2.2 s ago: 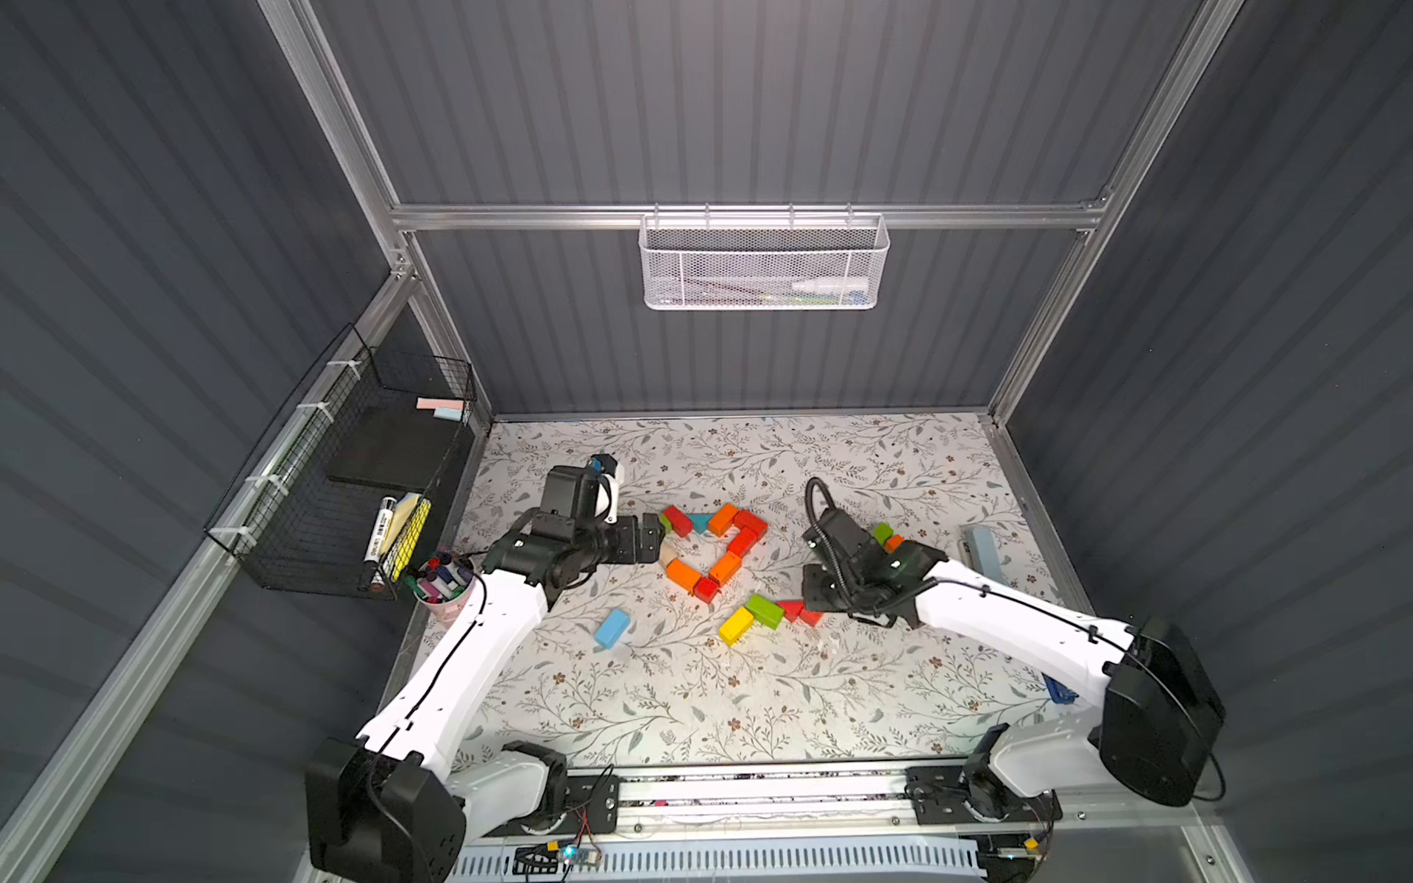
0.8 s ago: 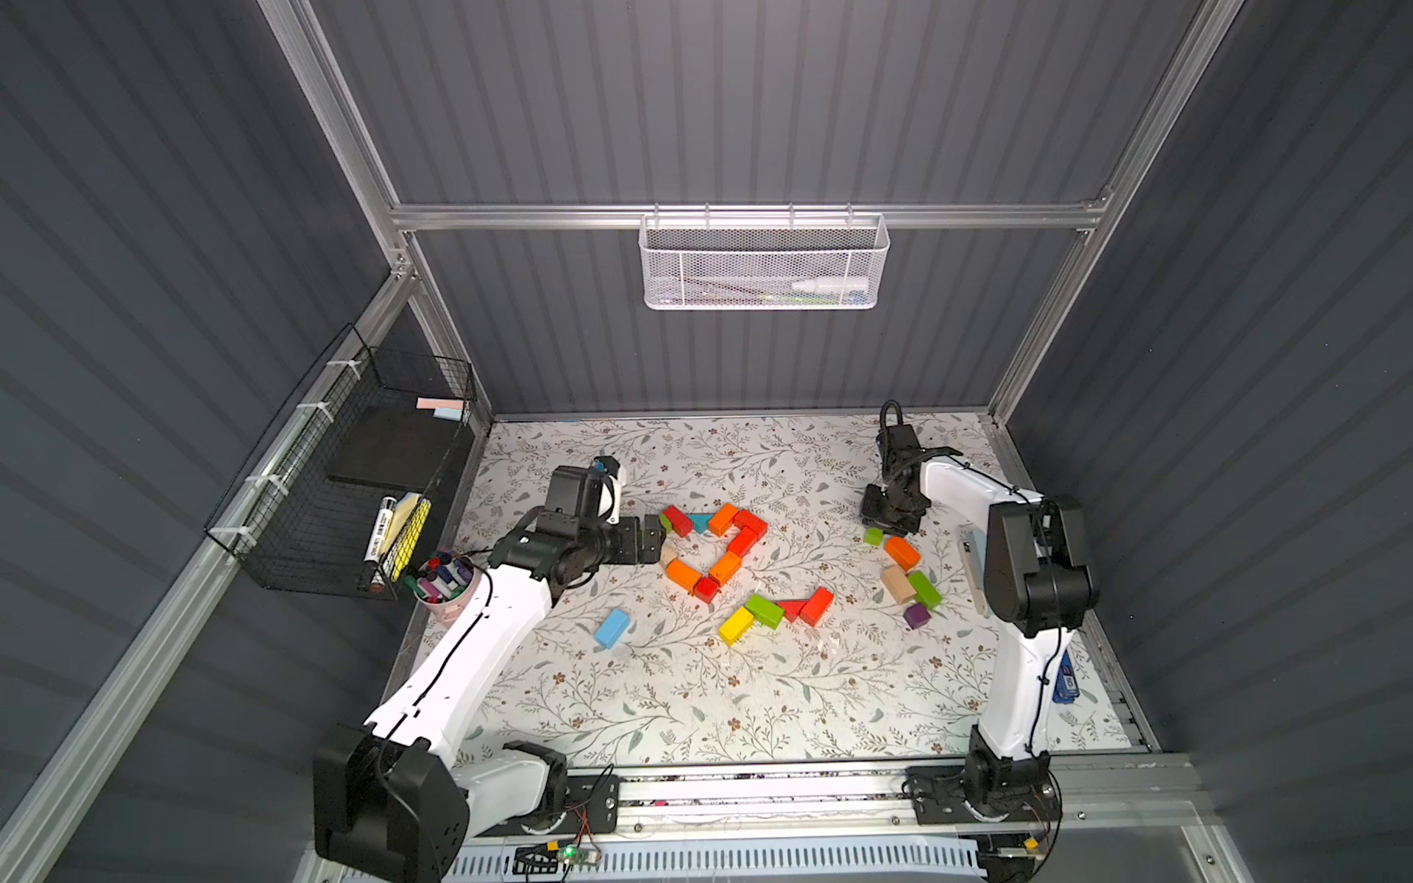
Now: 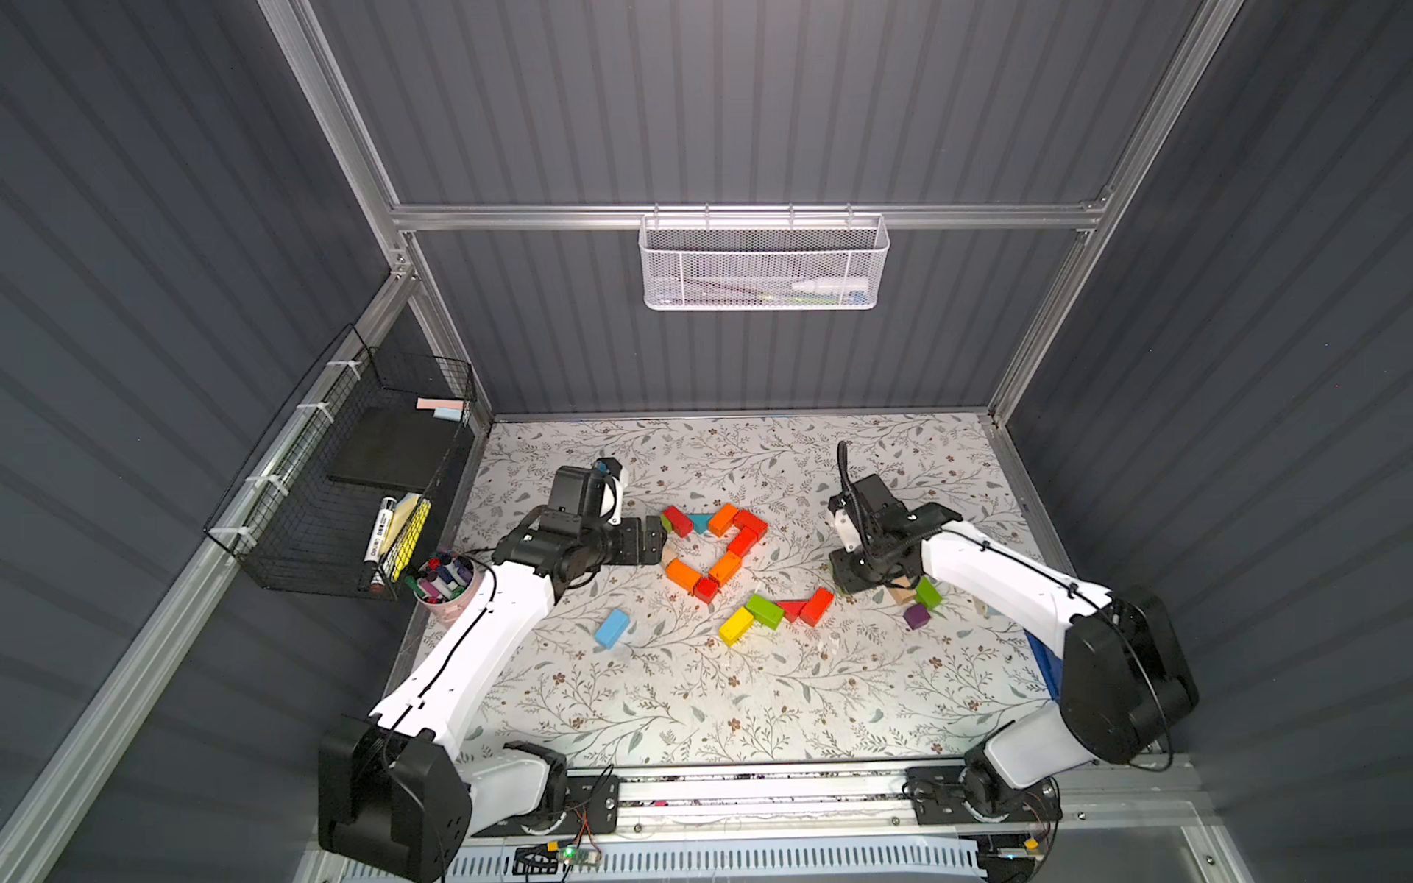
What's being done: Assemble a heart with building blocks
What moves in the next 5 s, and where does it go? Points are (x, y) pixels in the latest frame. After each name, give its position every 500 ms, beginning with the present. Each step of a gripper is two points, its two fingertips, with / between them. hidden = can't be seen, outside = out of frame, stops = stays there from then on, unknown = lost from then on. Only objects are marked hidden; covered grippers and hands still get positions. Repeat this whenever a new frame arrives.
robot's left gripper: (613, 537)/(665, 534) (615, 537)/(666, 535) (615, 536)/(667, 533) (616, 536)/(667, 533) (616, 535)/(668, 533) (616, 535)/(668, 533) (616, 535)/(668, 533) (616, 535)/(668, 533) (616, 535)/(668, 533) (615, 543)/(666, 541) (585, 580)/(640, 571)
robot's right gripper: (838, 577)/(852, 573) (854, 626)/(868, 624) (849, 631)/(863, 627) (842, 622)/(856, 617) (844, 627)/(875, 618) (853, 646)/(881, 640) (863, 642)/(877, 640) (856, 637)/(869, 635) (852, 633)/(864, 631) (851, 630)/(863, 628) (847, 613)/(861, 611)

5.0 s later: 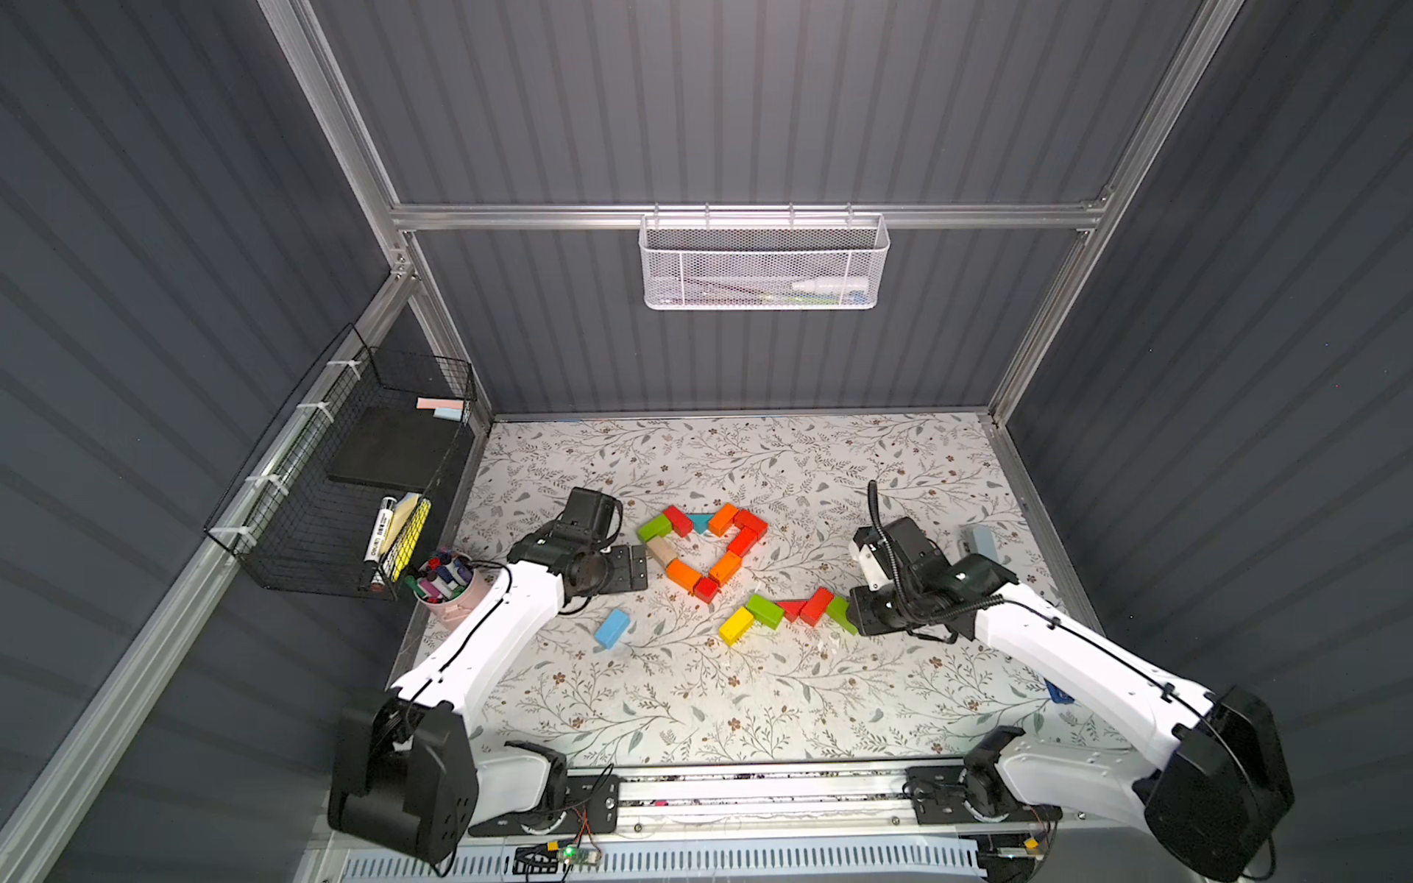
light blue block: (612, 627) (612, 627) (623, 634) (625, 632) (627, 631) (627, 631) (627, 631) (627, 631) (632, 637) (695, 669) (763, 686)
robot's left gripper: (585, 580)/(640, 571) (596, 617)/(649, 607) (614, 632)/(645, 628) (619, 629)/(637, 627) (609, 621)/(628, 617) (608, 620)/(632, 615) (607, 619)/(640, 613) (614, 619)/(641, 615) (622, 624)/(638, 622) (685, 650)/(702, 648) (765, 678)/(782, 676)
robot's right gripper: (847, 613)/(861, 611) (846, 608)/(859, 606) (849, 608)/(862, 606) (775, 622)/(786, 617) (703, 644)/(708, 641) (718, 641)/(723, 639) (724, 642)/(728, 639) (729, 613)/(734, 610) (787, 593)/(792, 591) (821, 592)/(826, 591) (832, 602)/(836, 601)

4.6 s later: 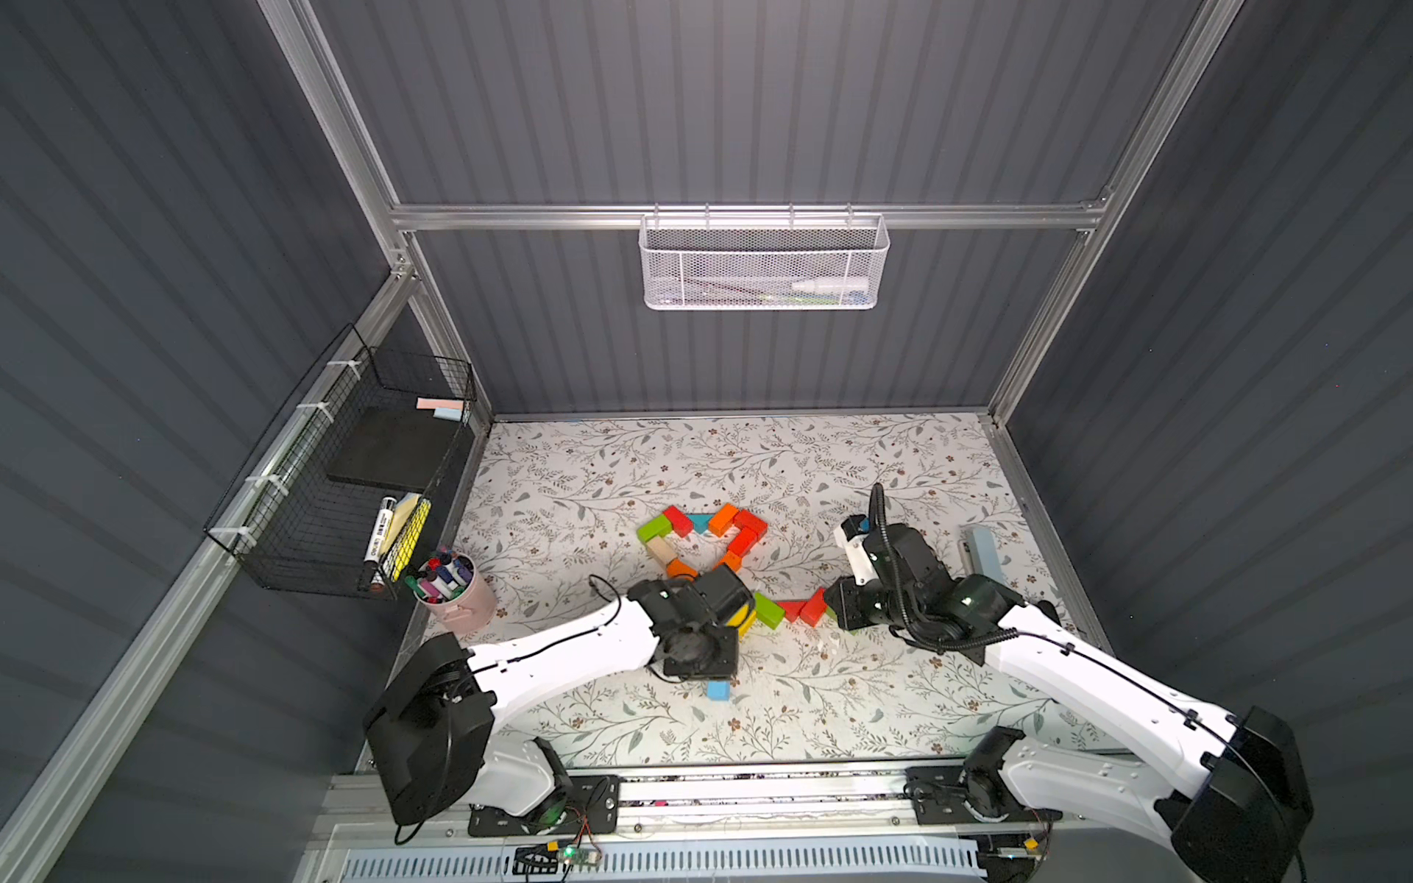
light blue block: (718, 680) (779, 689) (779, 689) (779, 689) hidden hidden hidden hidden hidden hidden hidden
robot's left gripper: (711, 669)/(728, 667) (767, 679)/(786, 677) (763, 657)/(800, 653) (700, 566)/(752, 584) (633, 553)/(688, 566) (637, 548)/(691, 563) (637, 545)/(692, 560) (636, 544)/(691, 560) (635, 544)/(689, 560) stops
robot's right gripper: (824, 593)/(830, 593) (836, 606)/(841, 605) (838, 628)/(847, 626) (804, 670)/(825, 668) (759, 682)/(785, 677) (771, 687)/(797, 680) (771, 686)/(790, 681) (773, 673)/(786, 664) (760, 659)/(770, 647) (756, 649)/(765, 637) (751, 646)/(759, 635)

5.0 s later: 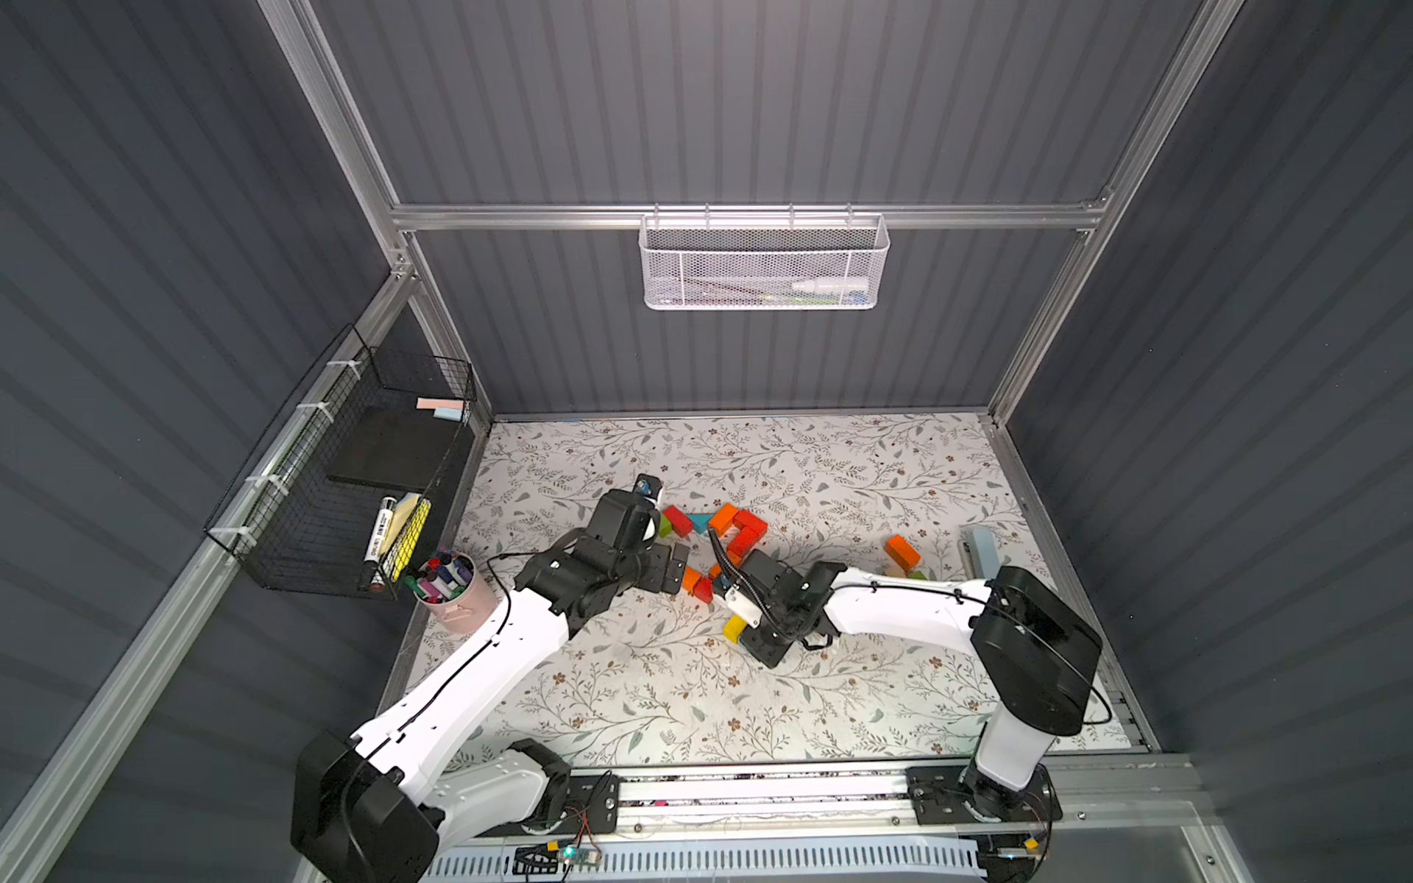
robot's right gripper: (751, 646)/(759, 635) (750, 648)/(761, 634) (768, 617)/(790, 596) (867, 569)/(896, 569) (890, 583)/(919, 588) (889, 581)/(907, 585) (889, 586)/(912, 591) (883, 579)/(903, 583) (882, 563)/(897, 565) (853, 619)/(869, 624) (836, 650)/(853, 657)

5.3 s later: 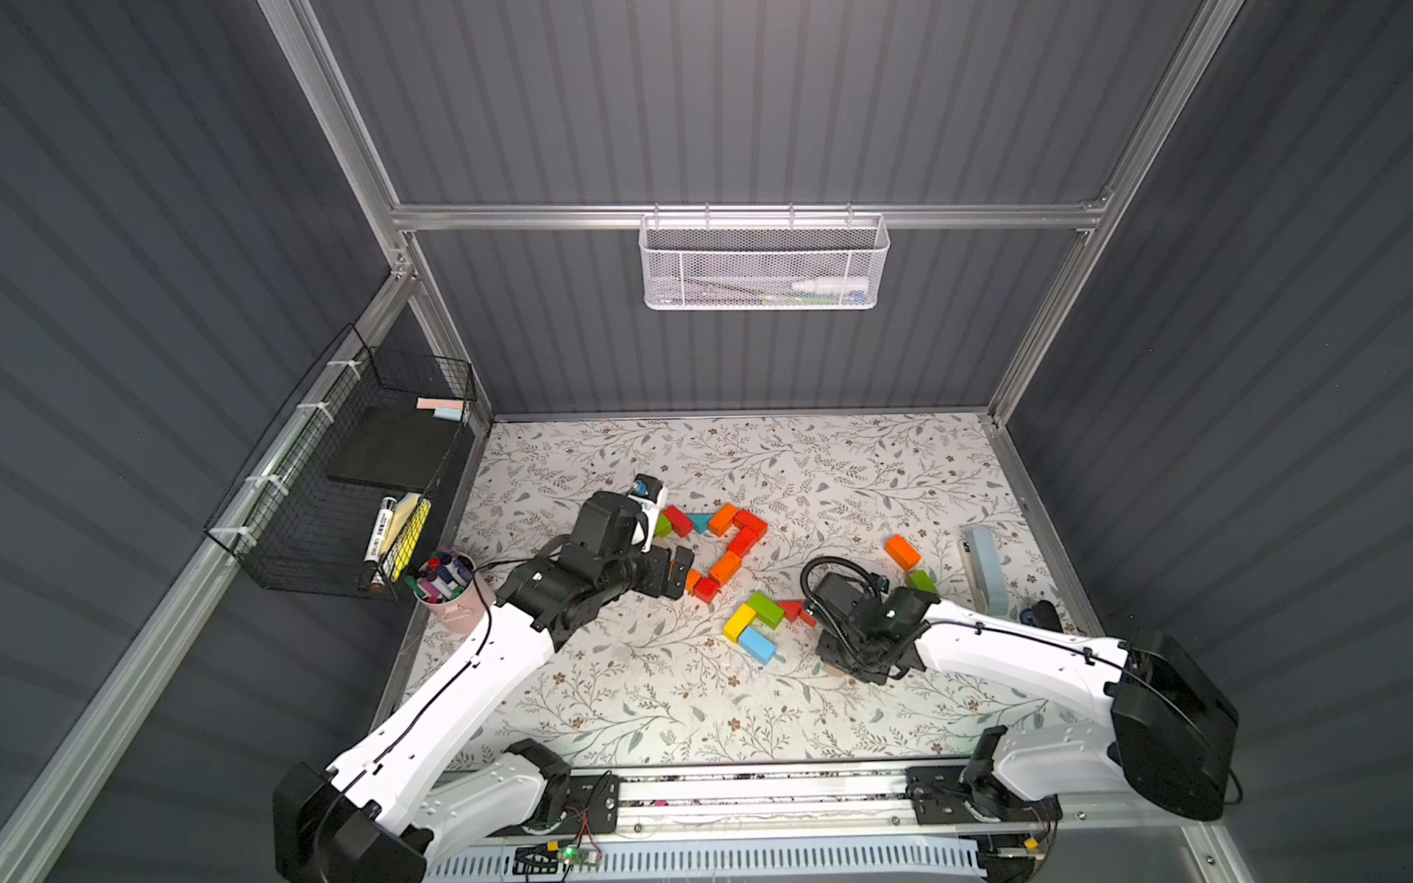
robot's right gripper: (831, 647)/(847, 655) (828, 644)/(843, 652) (835, 639)/(849, 648) (836, 638)/(851, 646) (831, 634)/(853, 646) (833, 633)/(853, 645) (837, 631)/(855, 641) (839, 618)/(874, 633) (889, 562)/(930, 573) (877, 541)/(915, 541) (890, 553)/(914, 551)

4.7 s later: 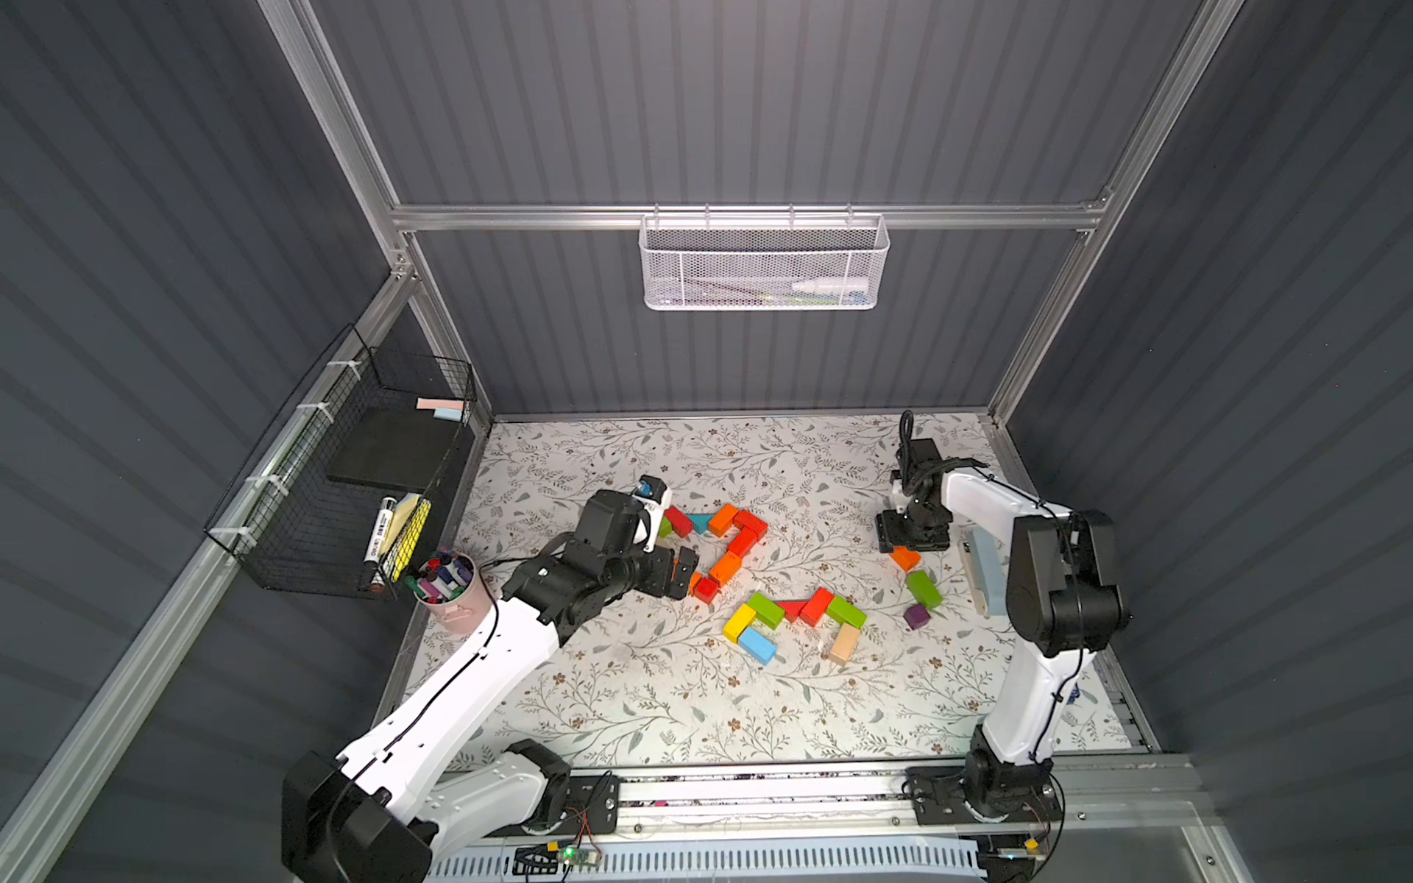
orange rectangular block: (901, 552) (903, 552) hidden hidden hidden hidden hidden hidden hidden hidden (784, 671)
robot's left gripper: (641, 544)/(695, 558) (642, 546)/(695, 559) (641, 545)/(694, 559) (640, 549)/(694, 561) (676, 596)/(711, 600) (693, 614)/(716, 613) (696, 615)/(718, 613) stops
robot's right gripper: (881, 547)/(916, 545) (895, 550)/(908, 548) (855, 532)/(868, 526) (802, 606)/(812, 594) (802, 653)/(810, 640) (792, 673)/(800, 659) (783, 673)/(791, 660) (777, 676)/(785, 663) (770, 679)/(786, 656) (762, 662)/(783, 637) (755, 657)/(772, 638)

